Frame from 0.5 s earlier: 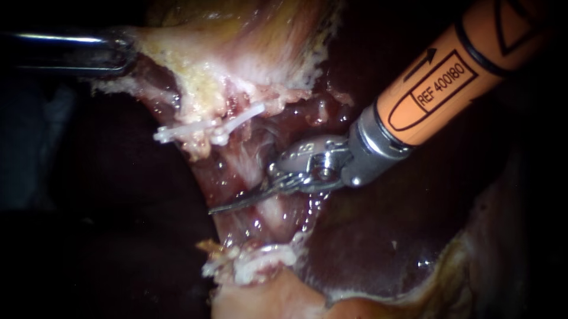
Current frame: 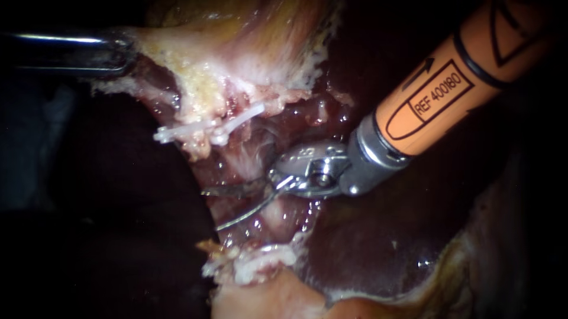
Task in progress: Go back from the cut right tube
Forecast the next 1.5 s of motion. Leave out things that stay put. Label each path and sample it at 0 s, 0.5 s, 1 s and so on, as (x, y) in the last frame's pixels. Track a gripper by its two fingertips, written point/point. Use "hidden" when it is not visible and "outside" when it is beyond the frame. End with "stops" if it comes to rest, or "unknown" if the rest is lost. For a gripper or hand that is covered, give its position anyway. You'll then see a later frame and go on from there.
right gripper: (201, 192)/(216, 229) (243, 162)/(247, 213) (323, 154)/(329, 210) (354, 152)/(358, 208)

